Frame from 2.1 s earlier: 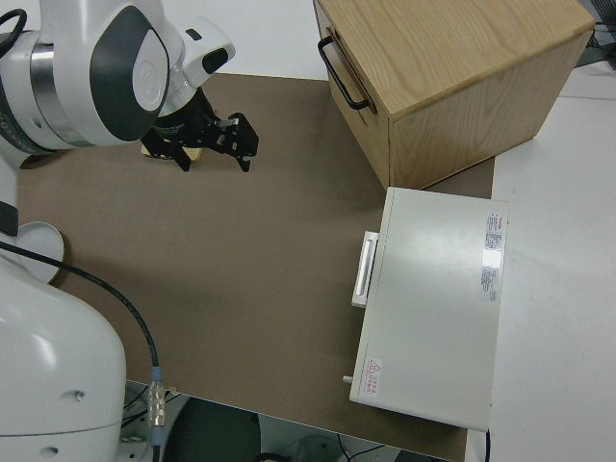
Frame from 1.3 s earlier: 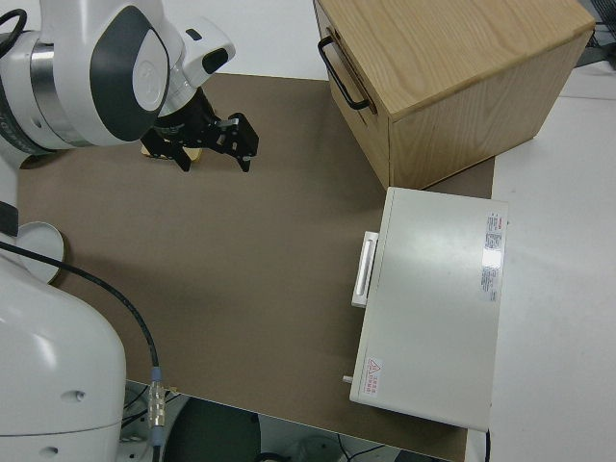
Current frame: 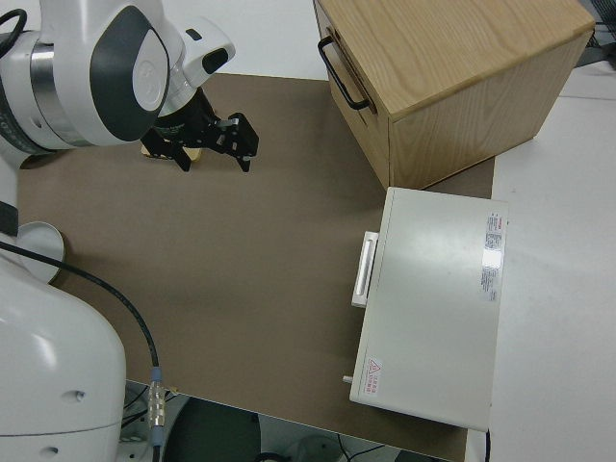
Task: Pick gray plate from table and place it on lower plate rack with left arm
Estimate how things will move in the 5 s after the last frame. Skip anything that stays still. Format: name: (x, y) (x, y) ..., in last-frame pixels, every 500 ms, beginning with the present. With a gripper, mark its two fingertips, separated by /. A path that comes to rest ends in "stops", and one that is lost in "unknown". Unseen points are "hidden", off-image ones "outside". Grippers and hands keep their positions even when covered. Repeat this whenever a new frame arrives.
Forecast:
gray plate: (34, 254) (34, 254) (34, 254) (36, 253) (38, 251) (40, 247) (41, 242) (40, 239) (27, 232) (11, 224) (1, 219)
left gripper: outside outside (26, 230)/(2, 234) (28, 230)/(6, 234) (30, 231)/(10, 234) (27, 230)/(13, 233) (21, 227)/(14, 231) (16, 226)/(10, 229) outside outside outside

